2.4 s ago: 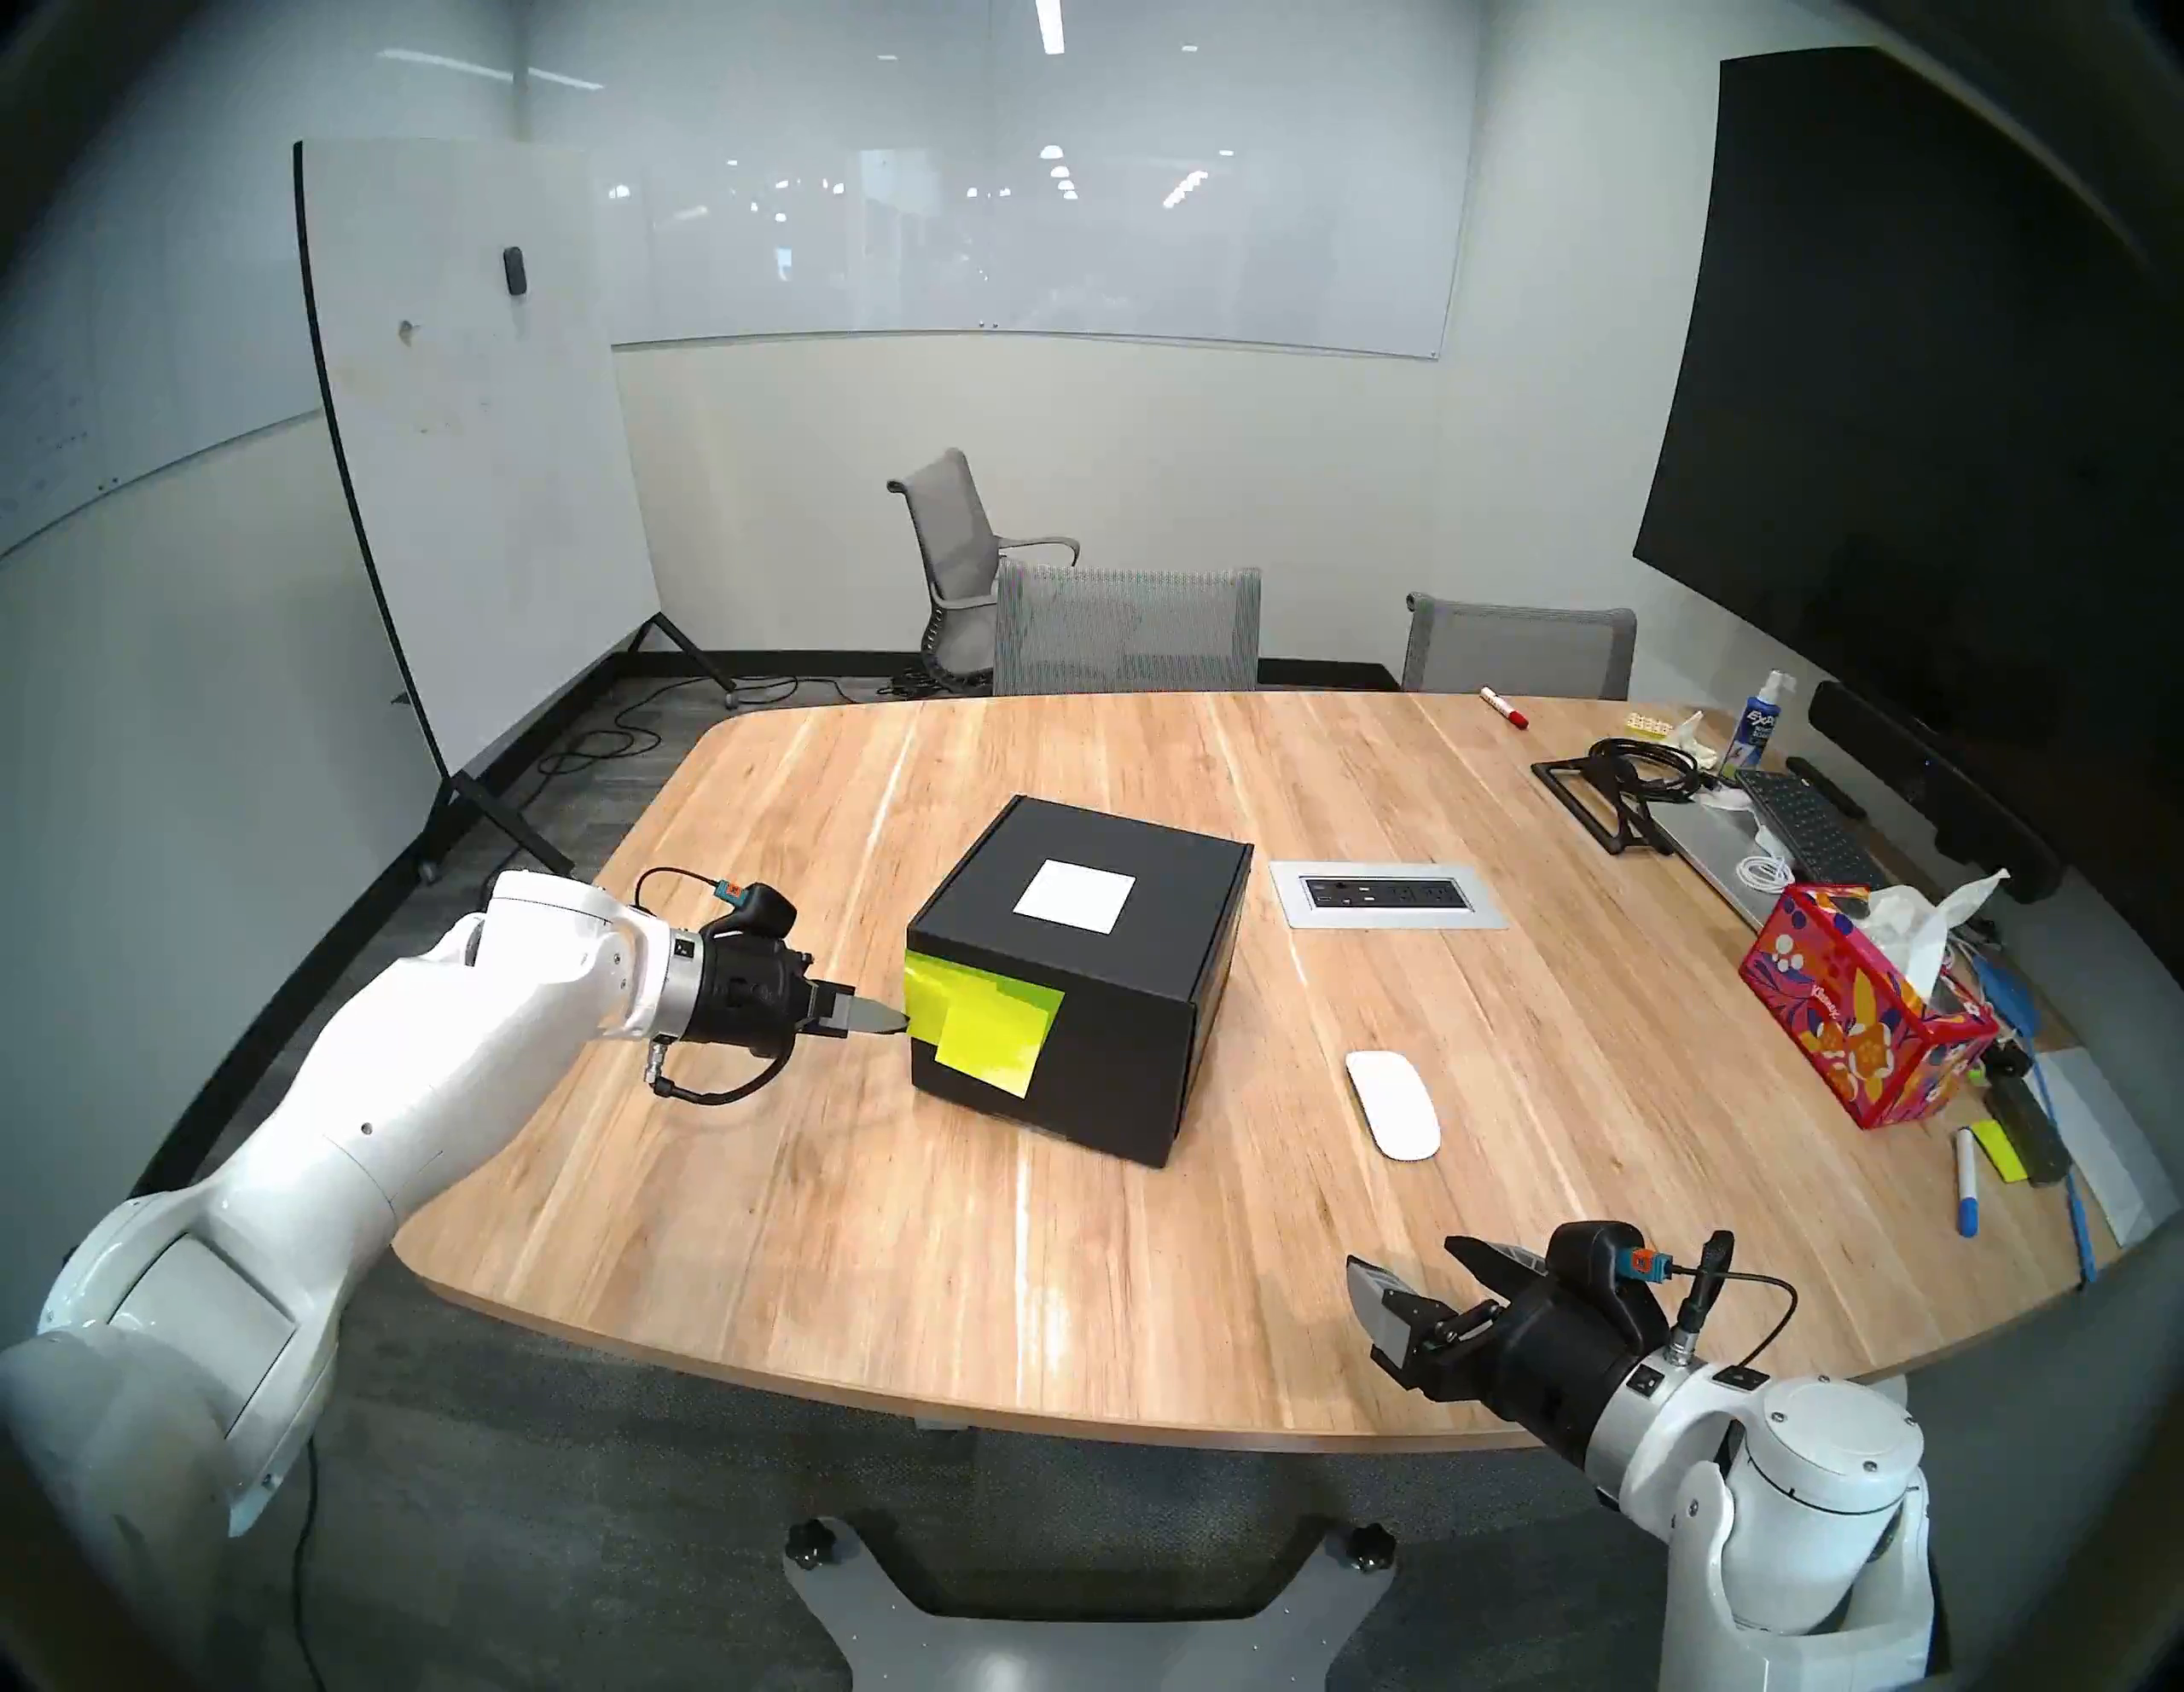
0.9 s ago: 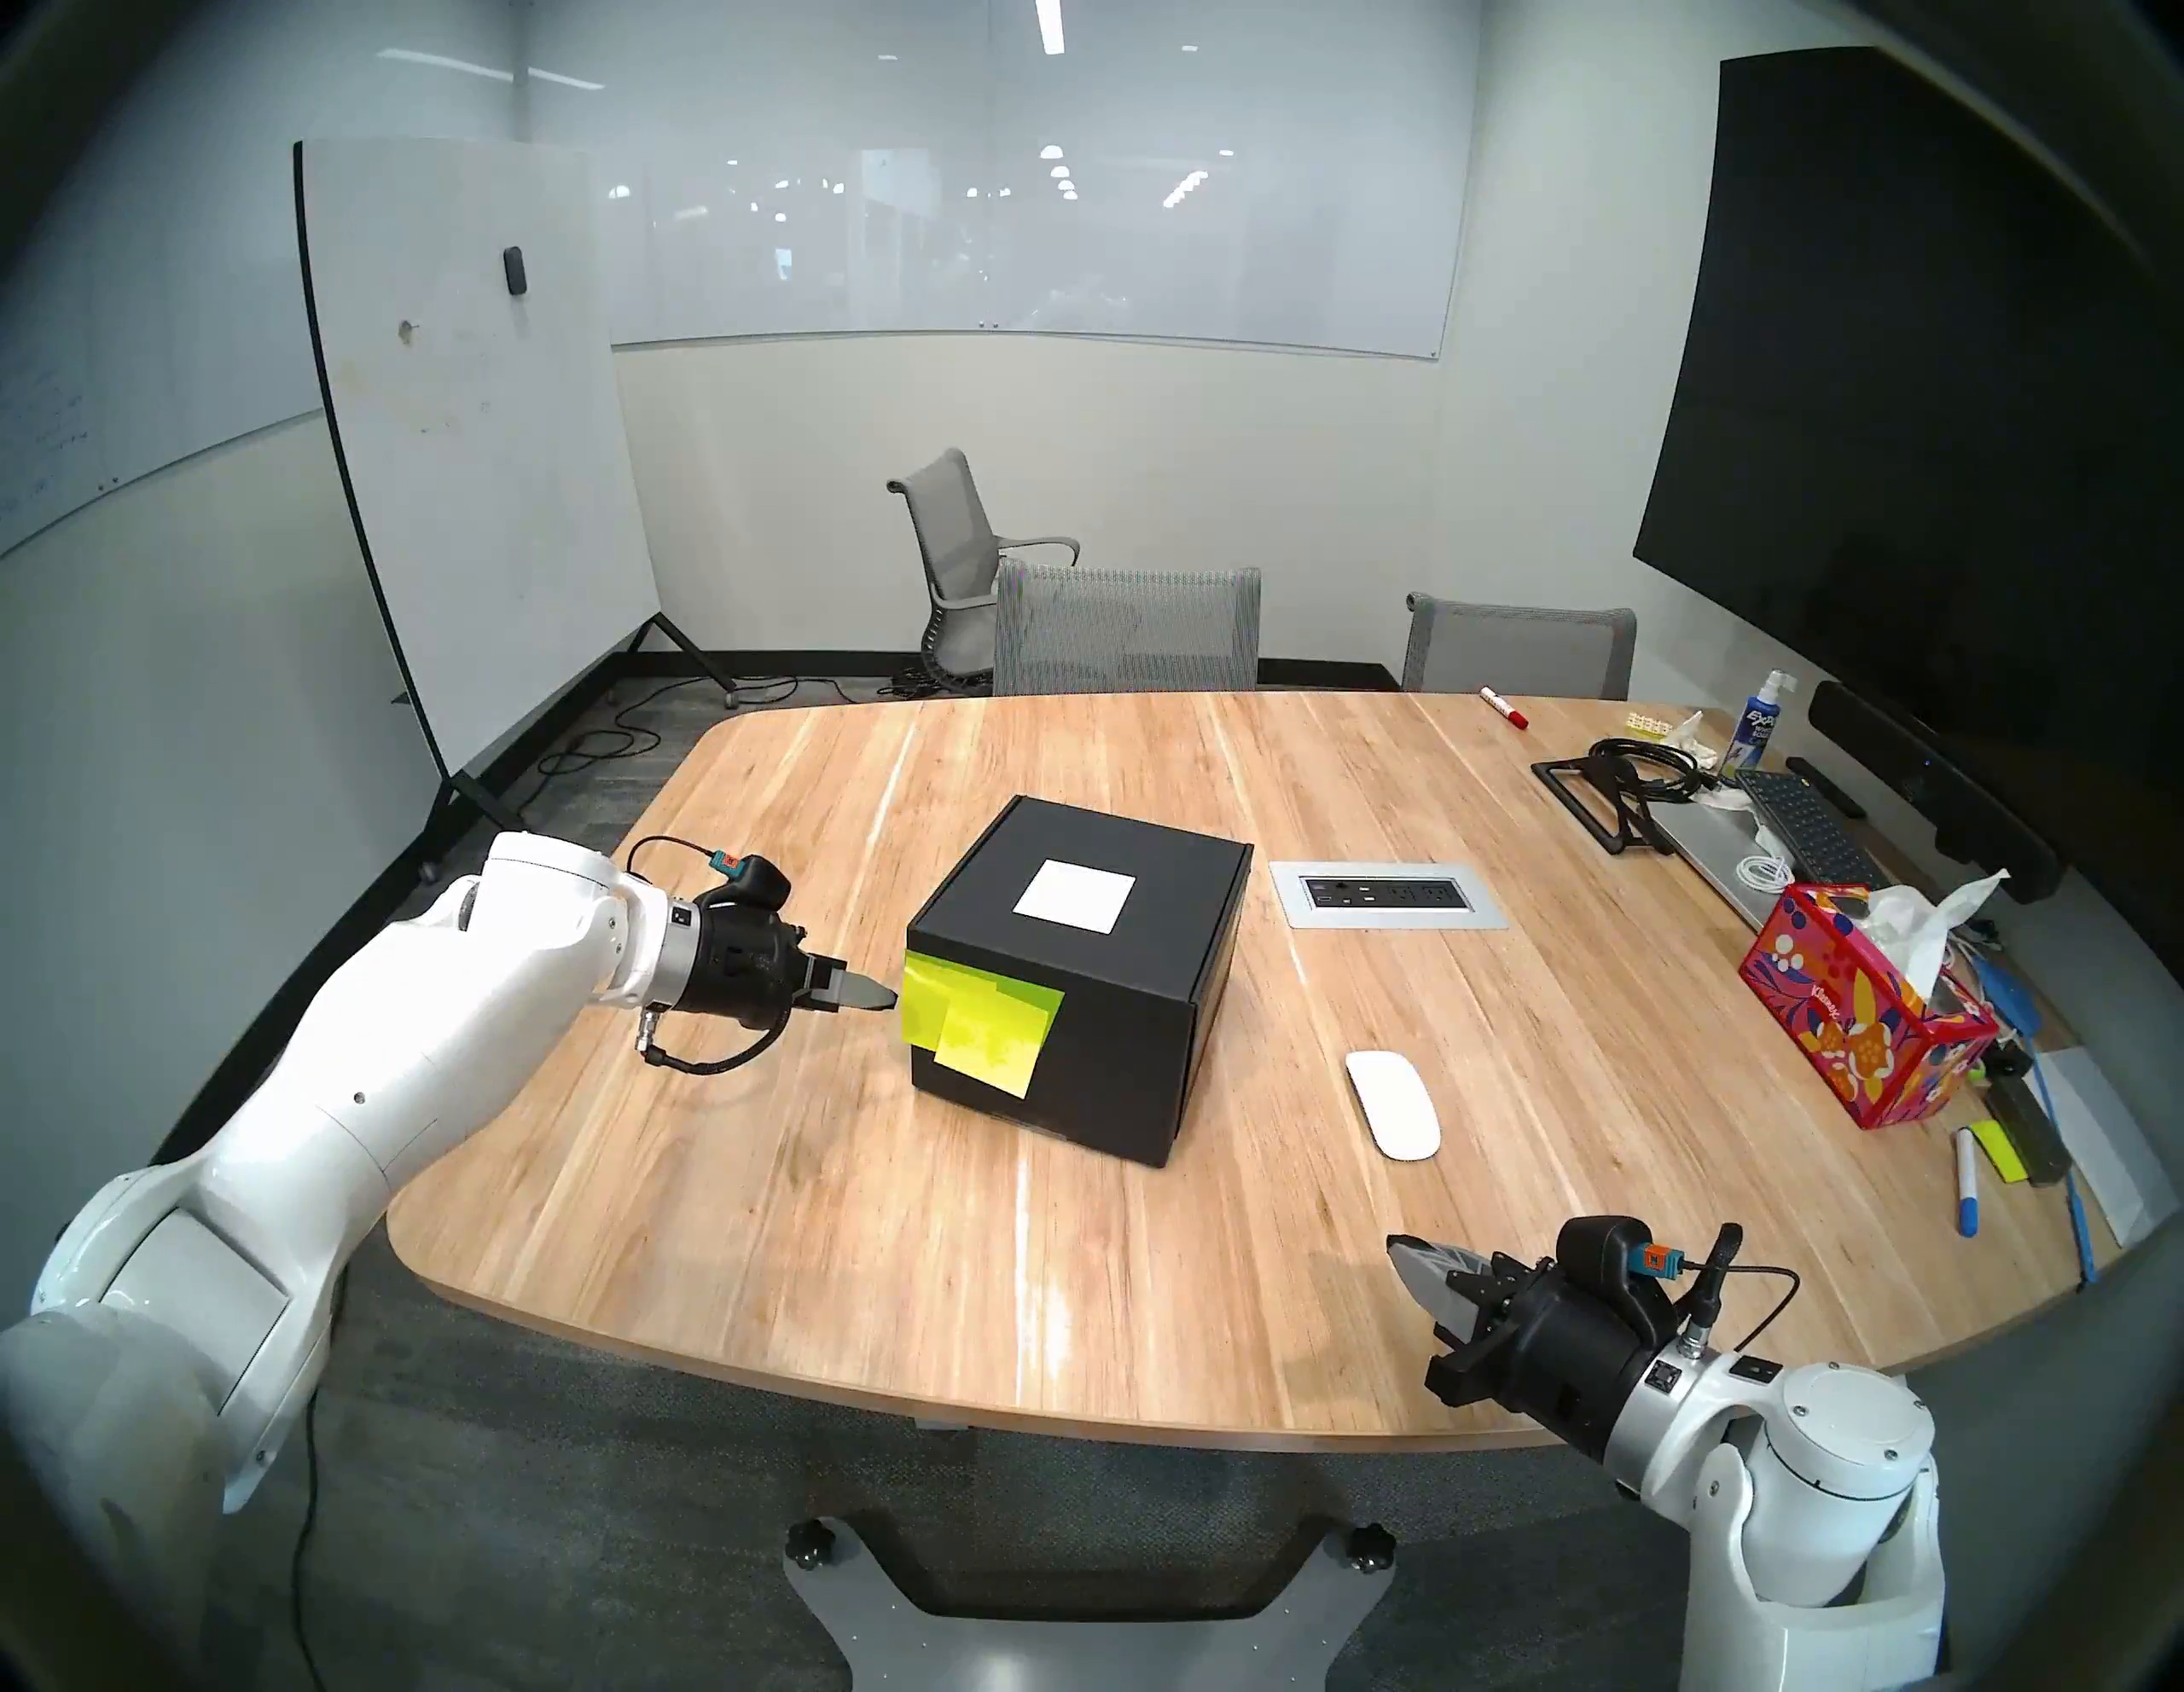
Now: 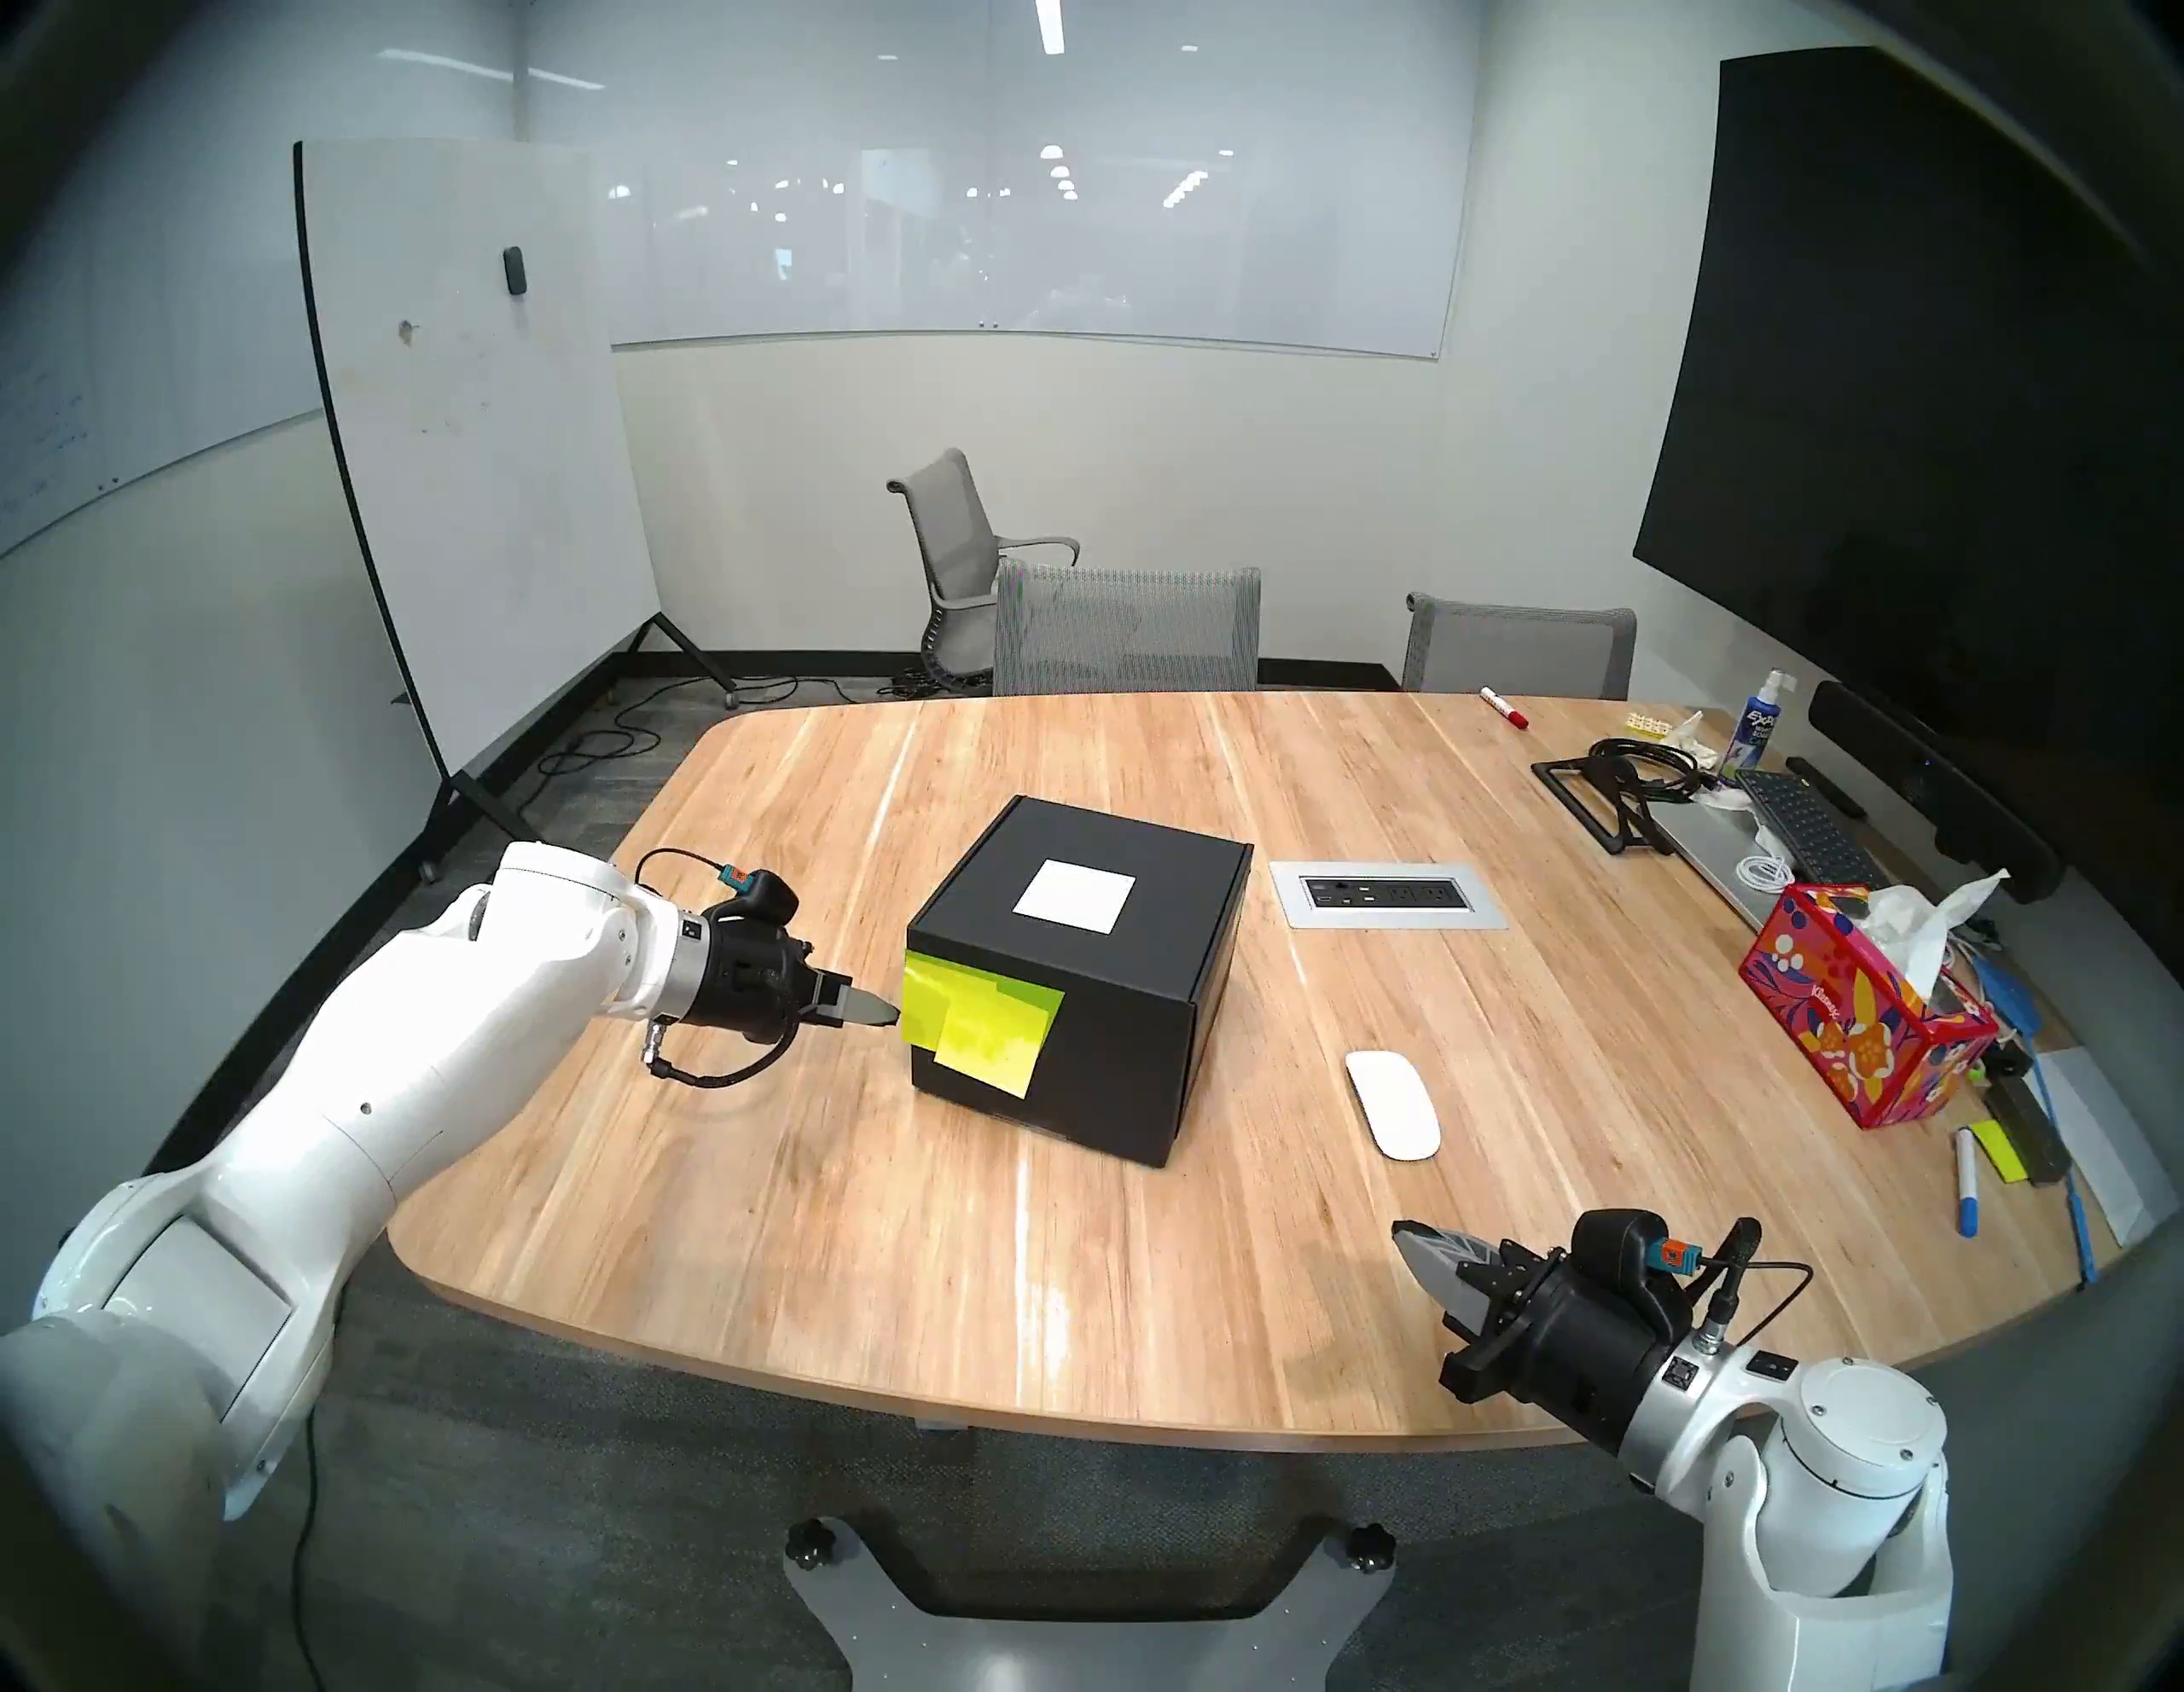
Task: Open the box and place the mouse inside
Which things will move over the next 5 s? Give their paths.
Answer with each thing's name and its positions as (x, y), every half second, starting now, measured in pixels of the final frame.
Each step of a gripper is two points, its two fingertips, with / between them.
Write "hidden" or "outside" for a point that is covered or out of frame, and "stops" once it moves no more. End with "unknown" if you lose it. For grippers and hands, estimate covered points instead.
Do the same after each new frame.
robot's right gripper: (1394, 1229)/(1391, 1230) (1396, 1238)/(1393, 1240) (1400, 1246)/(1398, 1248) (1405, 1214)/(1403, 1216) (1379, 1192)/(1378, 1193) (1368, 1165)/(1367, 1167) (1351, 1153)/(1350, 1155) (1311, 1137)/(1310, 1139) (1284, 1116)/(1283, 1118) (1238, 1110)/(1238, 1112) (1224, 1105)/(1224, 1107)

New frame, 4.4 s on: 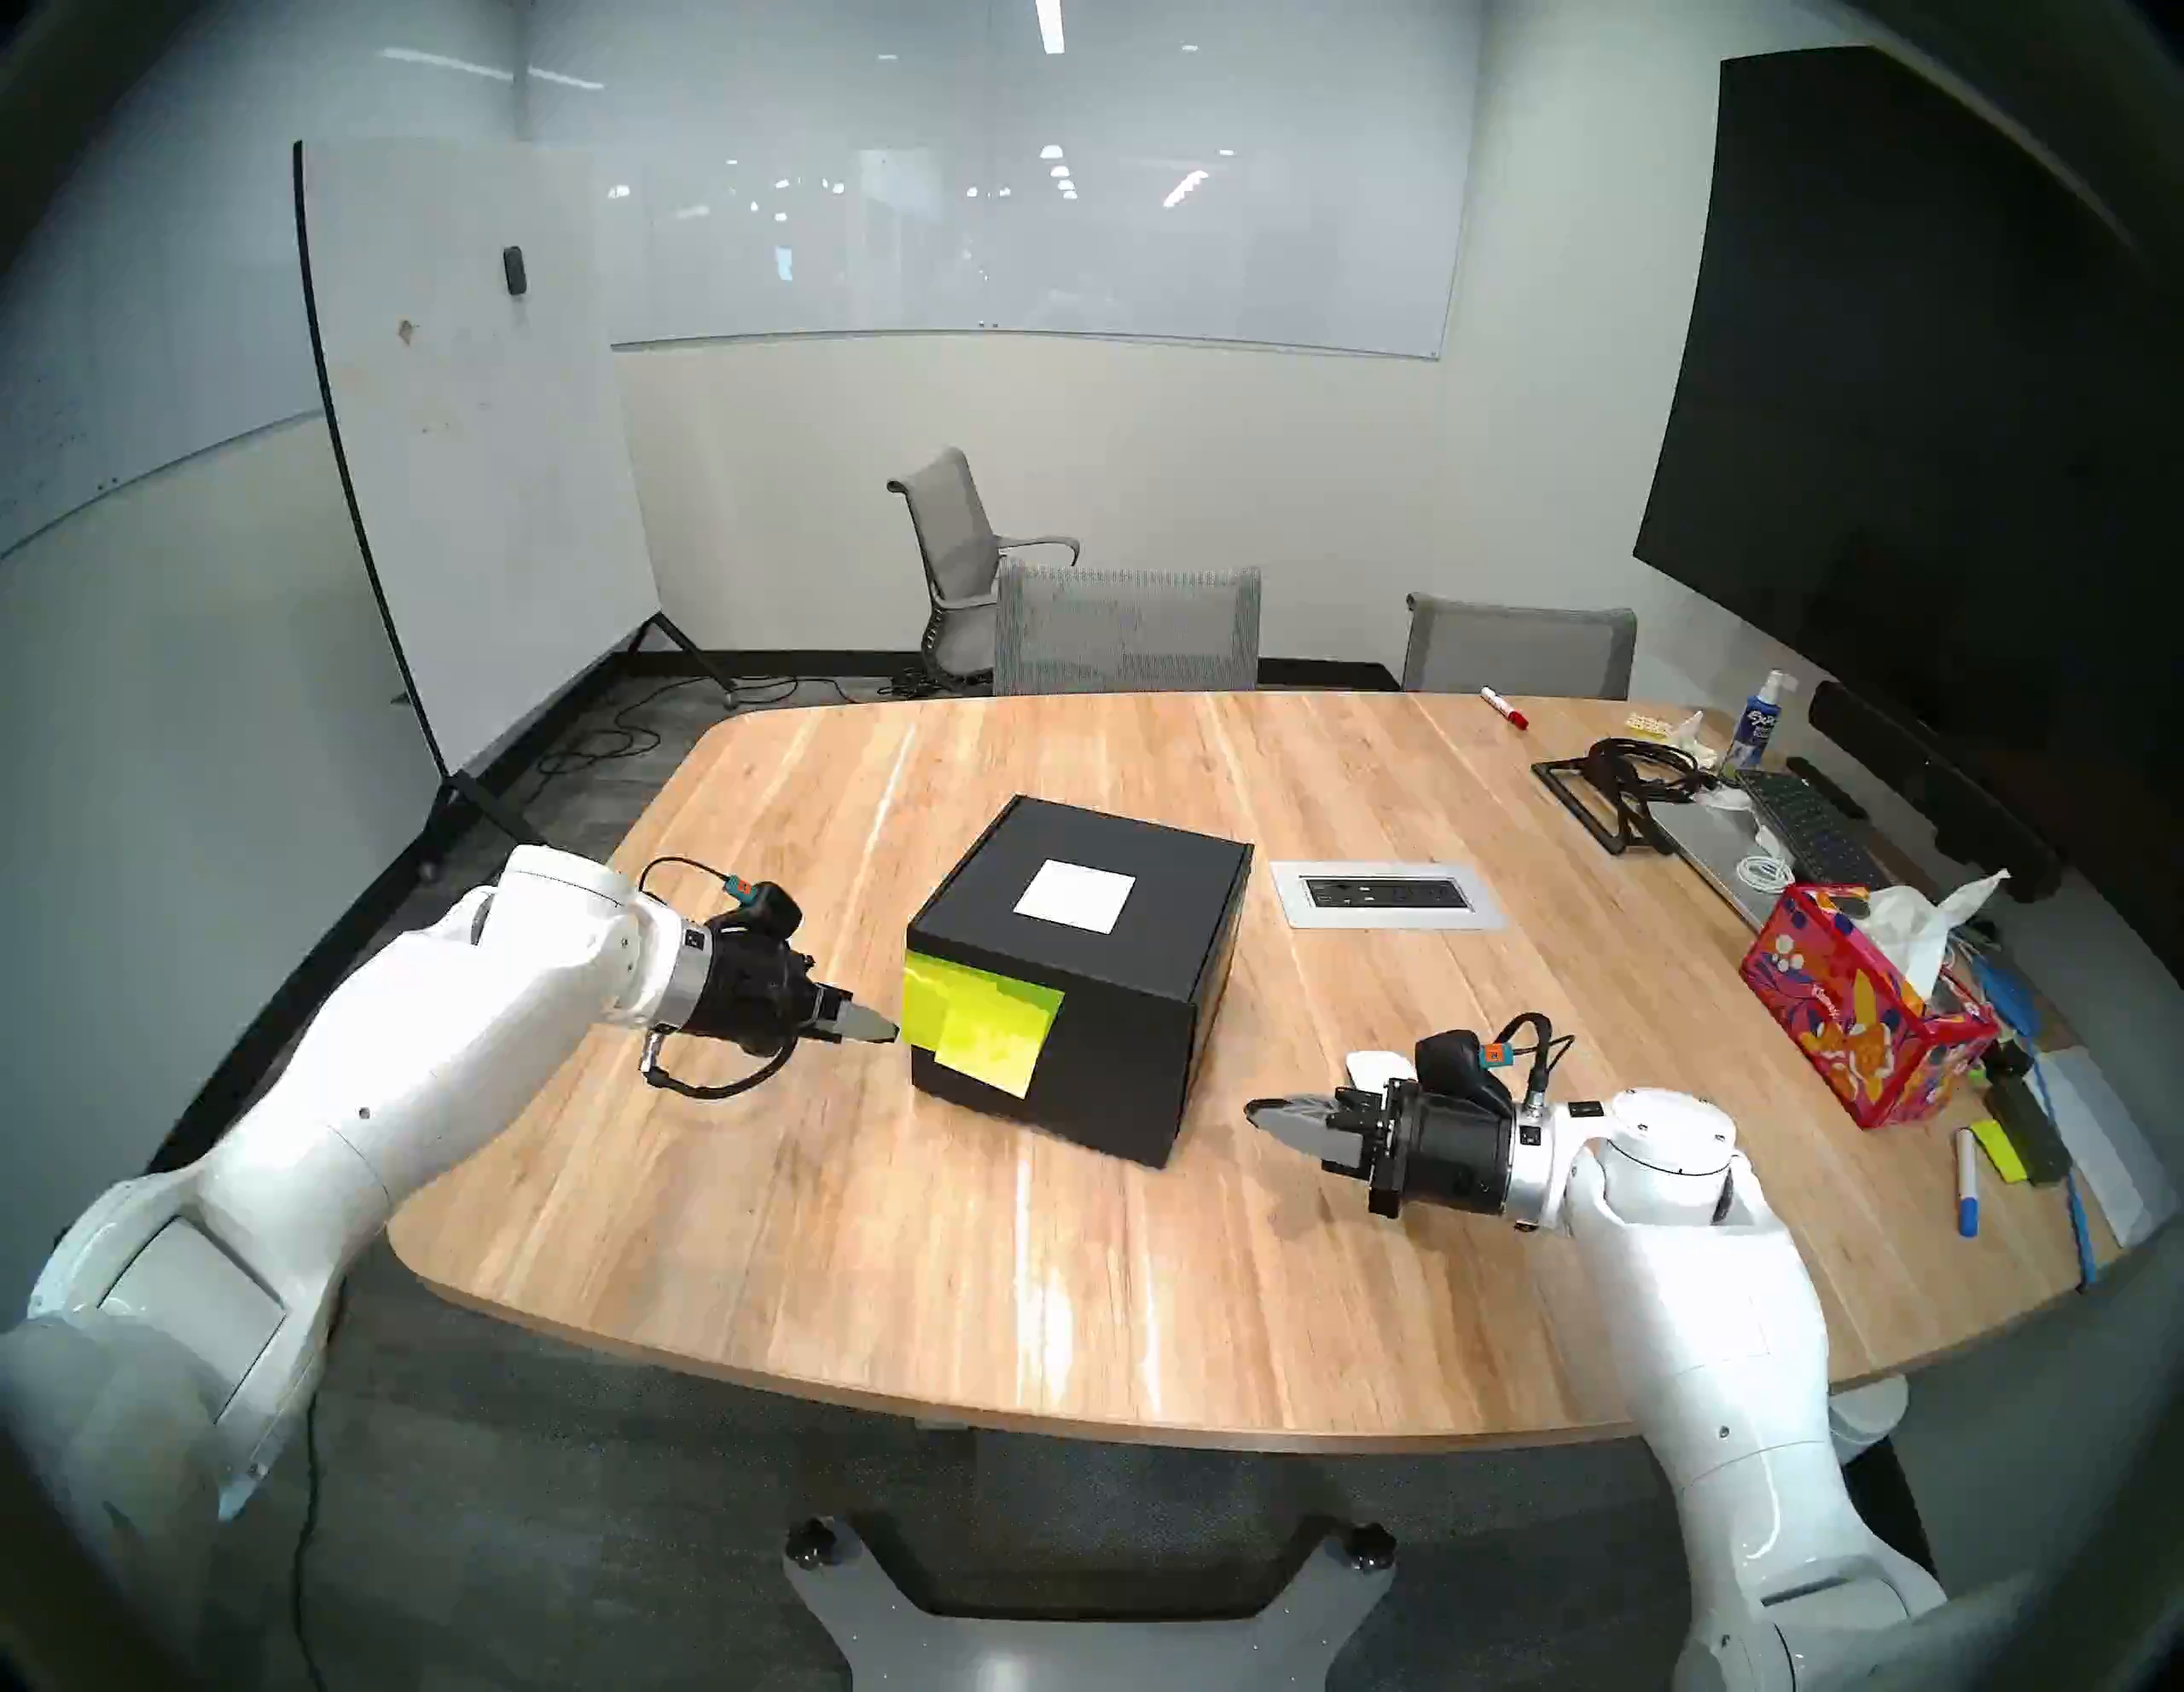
robot's right gripper: (1246, 1110)/(1245, 1112) (1227, 1106)/(1226, 1108) (1221, 1094)/(1221, 1096) (1225, 1088)/(1224, 1090) (1225, 1087)/(1225, 1089) (1215, 1084)/(1215, 1086) (1203, 1075)/(1202, 1077) (1189, 1068)/(1189, 1069) stops

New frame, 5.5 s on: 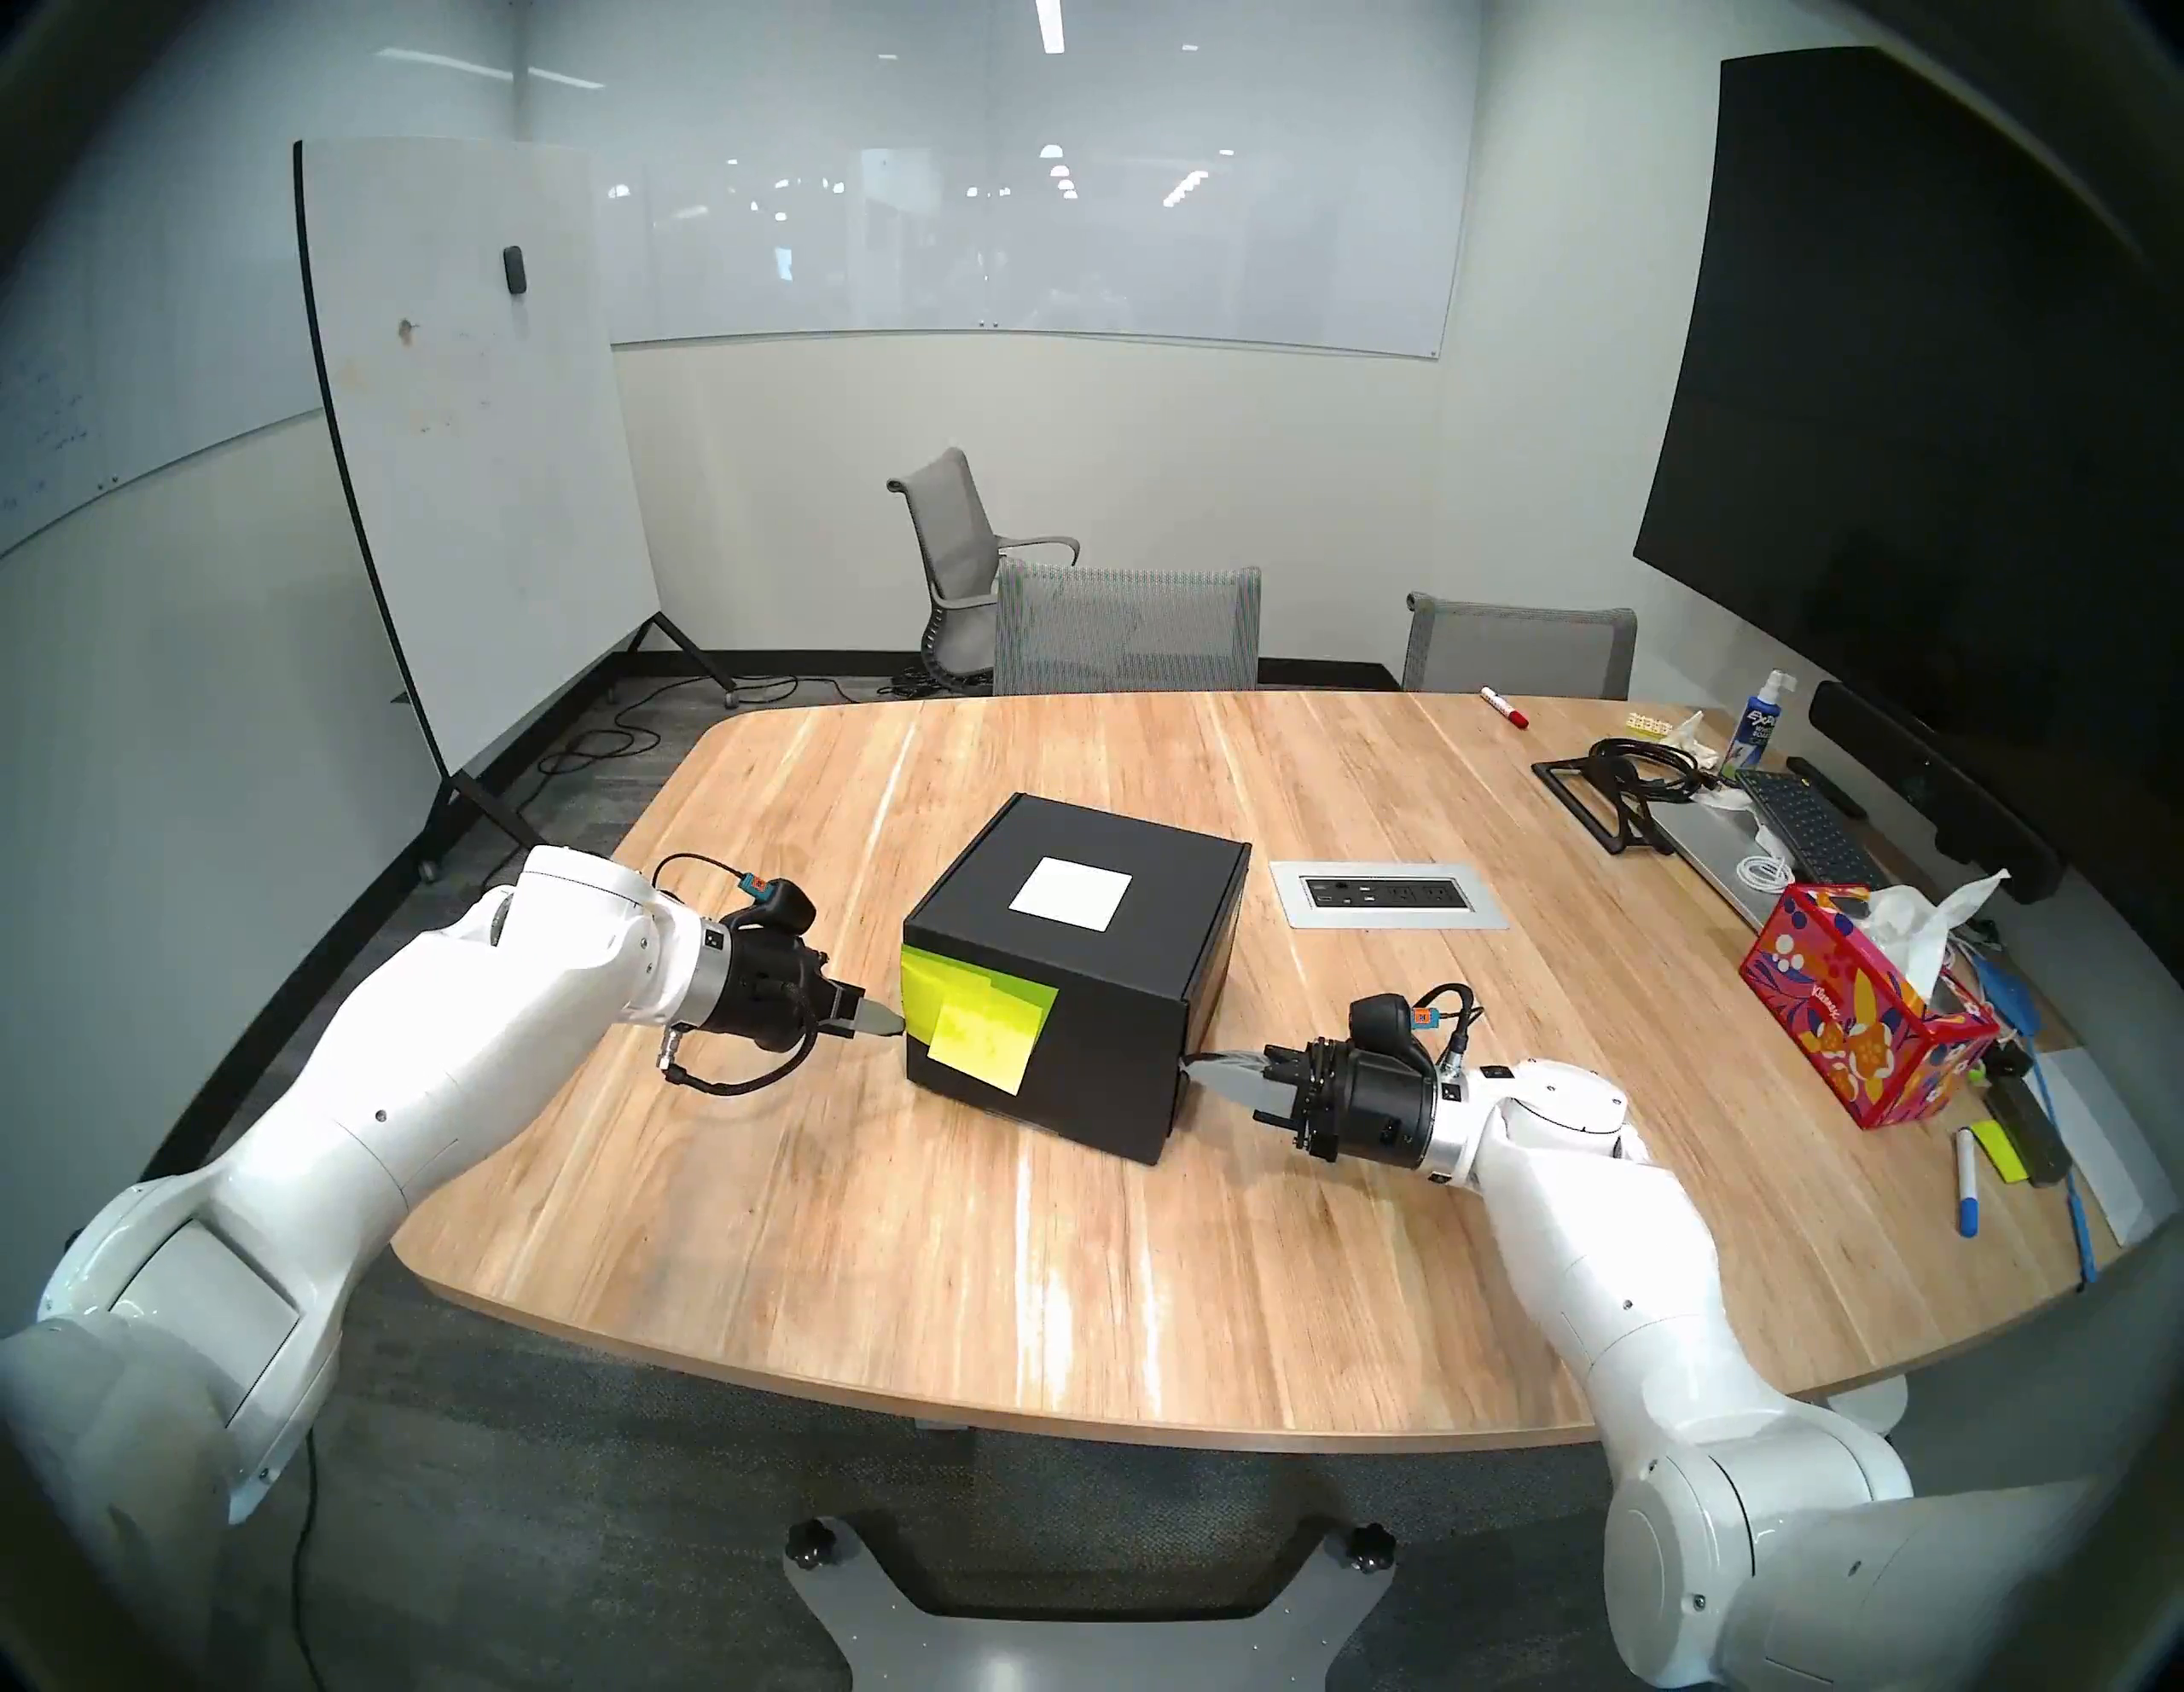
black box with sticky notes: (1075, 972) (1075, 969) (1065, 972) (1044, 969) (1036, 958) (1031, 955) (1028, 944) (1027, 936) (1033, 921) (1045, 909) (1053, 902)
robot's left gripper: (904, 1021)/(906, 1021) (910, 1023)/(912, 1023) (900, 1054)/(902, 1054) (882, 1044)/(884, 1044) (864, 1007)/(866, 1007) (853, 1001)/(855, 1001) (842, 990)/(844, 989) (840, 979)/(841, 979) (846, 949)/(847, 948) (856, 900)/(857, 899) (876, 878)/(877, 877)
robot's right gripper: (1182, 1063)/(1181, 1064) (1185, 1060)/(1185, 1062) (1188, 1054)/(1188, 1056) (1173, 1032)/(1173, 1034) (1162, 1002)/(1162, 1004) (1160, 998)/(1159, 1000) (1156, 996)/(1156, 998) (1158, 990)/(1158, 992) (1172, 967)/(1172, 969) (1191, 929)/(1191, 931) (1217, 867)/(1217, 869)

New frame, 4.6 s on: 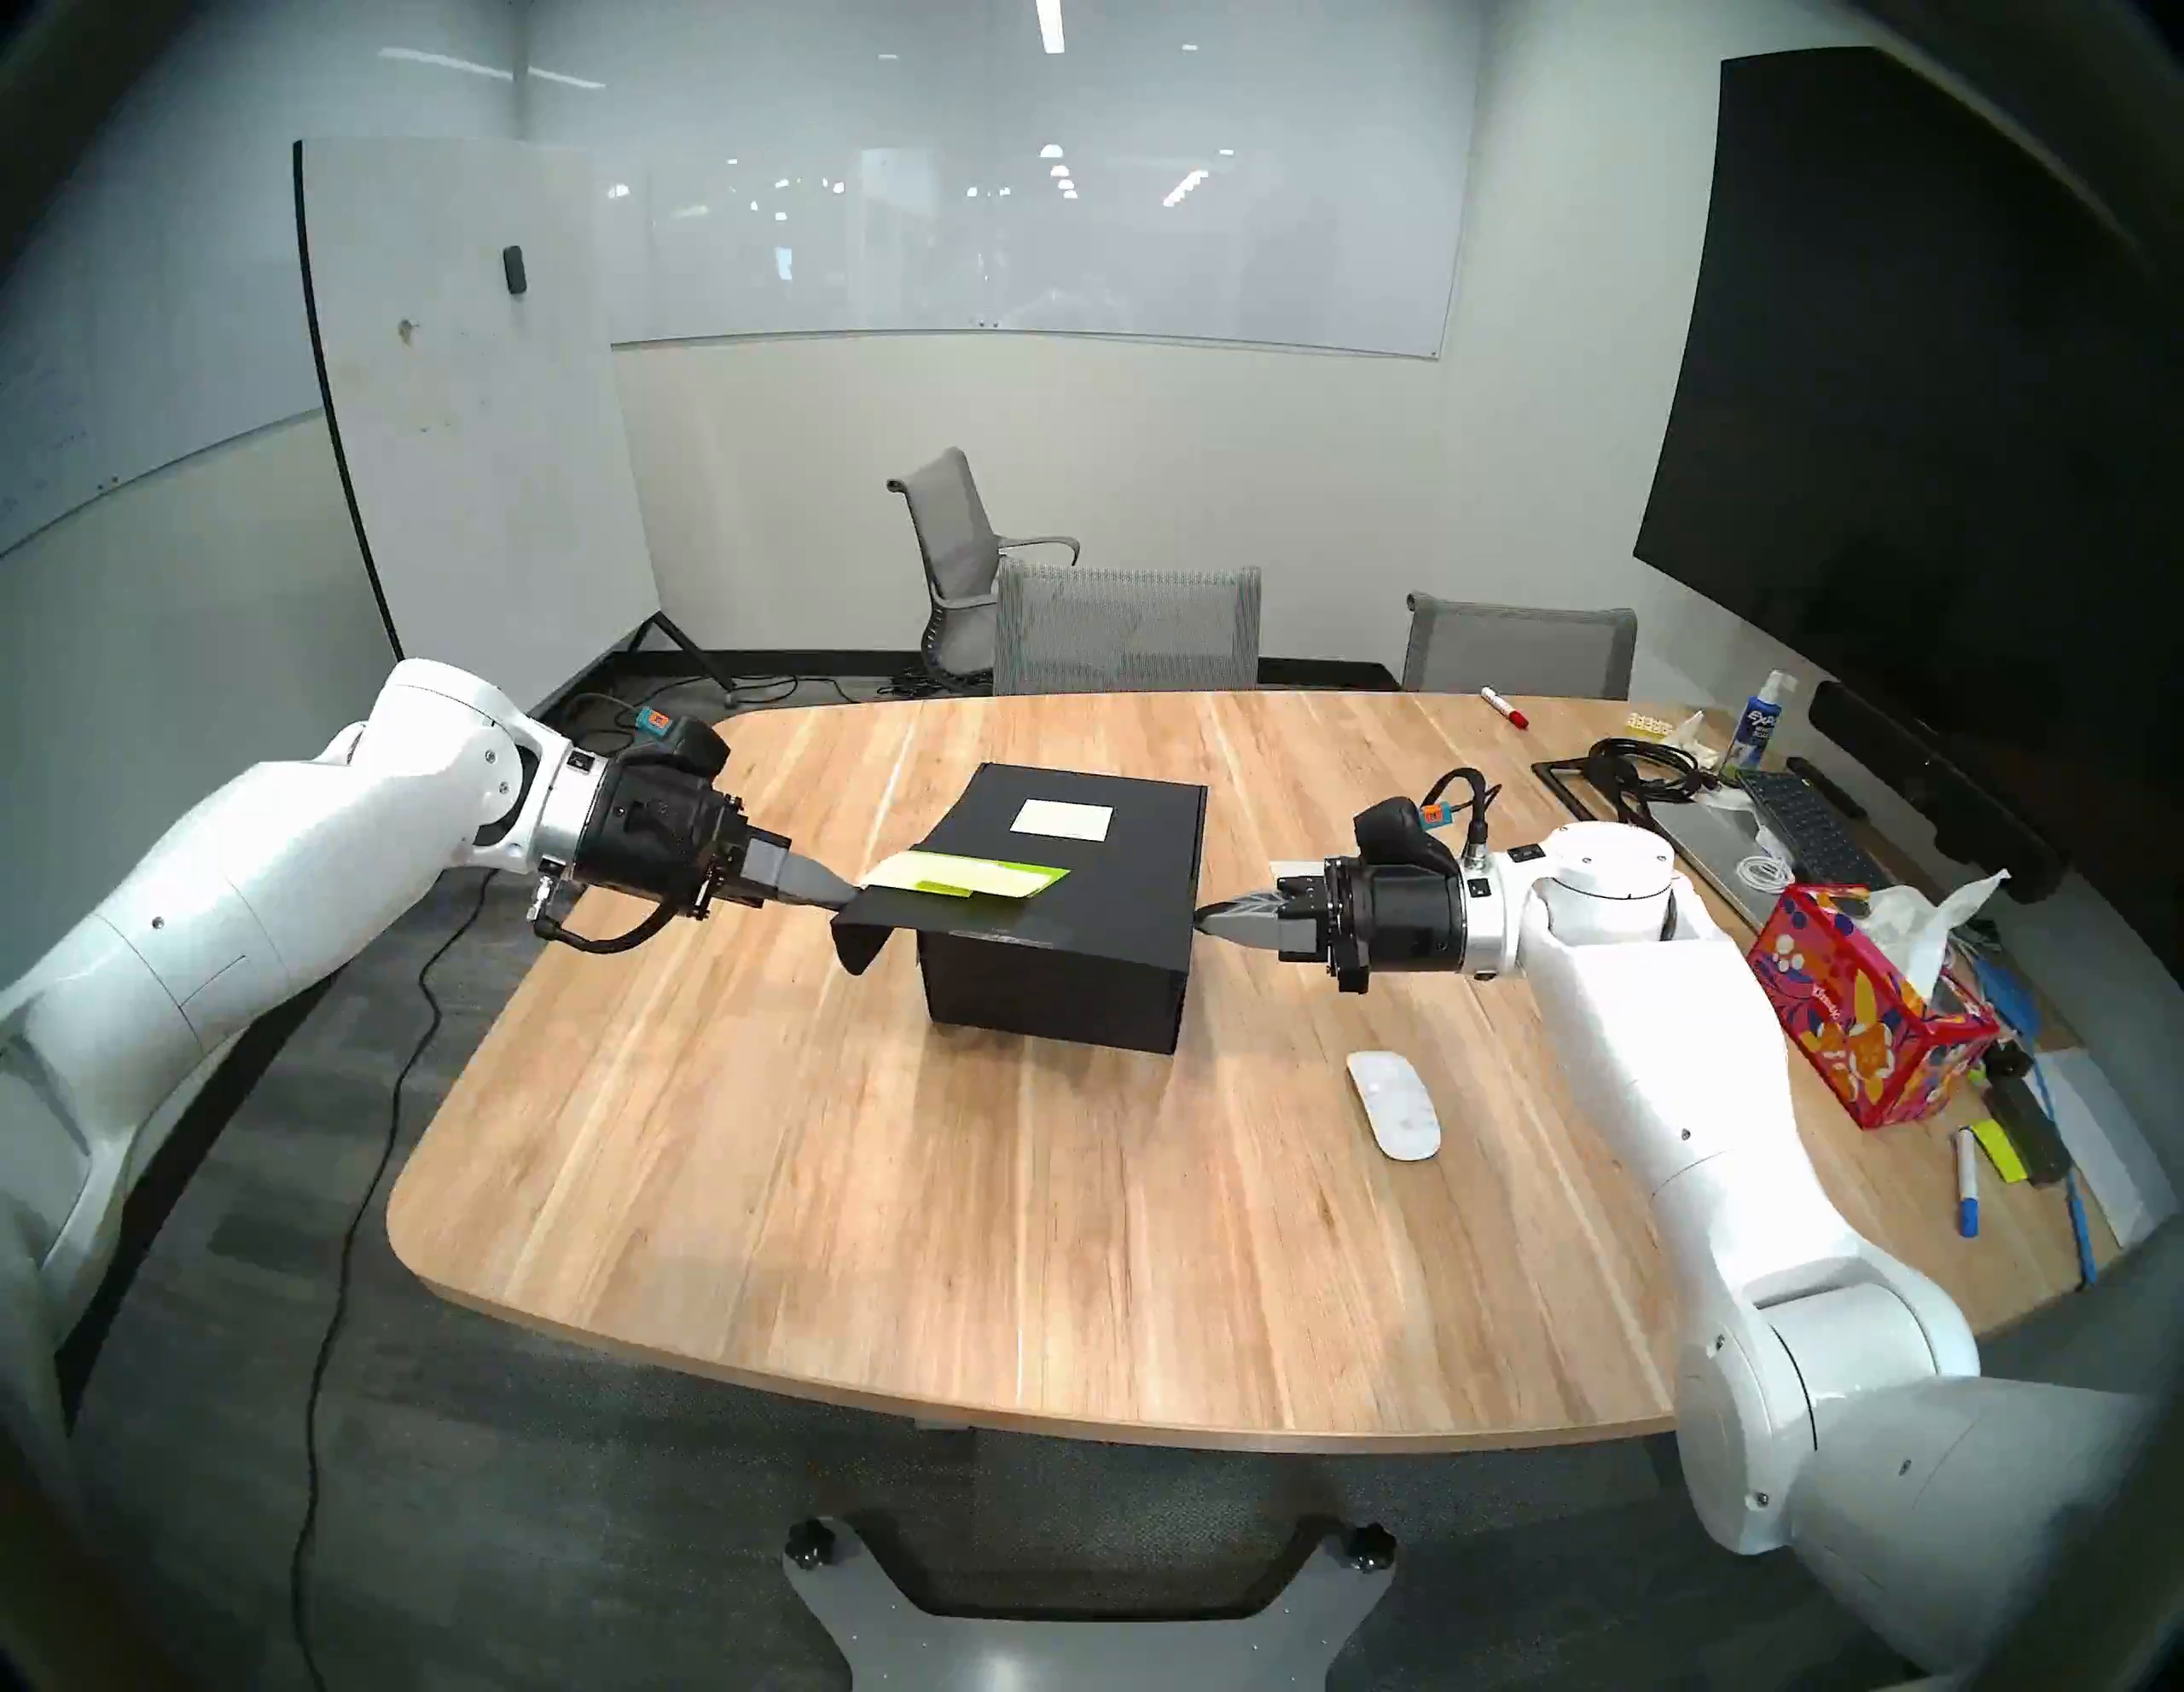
black box with sticky notes: (1048, 907) (1054, 901) (1075, 894) (1089, 889) (1081, 900) stops
robot's left gripper: (860, 894)/(861, 893) (880, 875)/(881, 874) (915, 850)/(916, 849) (951, 806)/(952, 805) (970, 767)/(971, 766) (970, 735)/(971, 733) (952, 792)/(953, 791) (896, 853)/(898, 852) (877, 880)/(878, 879) (856, 883)/(857, 882) (844, 880)/(845, 879)
robot's right gripper: (1196, 919)/(1196, 921) (1222, 858)/(1222, 860) (1246, 819)/(1246, 820) (1268, 776)/(1267, 777) (1276, 731)/(1276, 733) (1273, 712)/(1272, 714) (1271, 726)/(1271, 728) (1250, 742)/(1249, 743) (1189, 807)/(1189, 809) (1162, 874)/(1162, 876) (1164, 898)/(1165, 899)

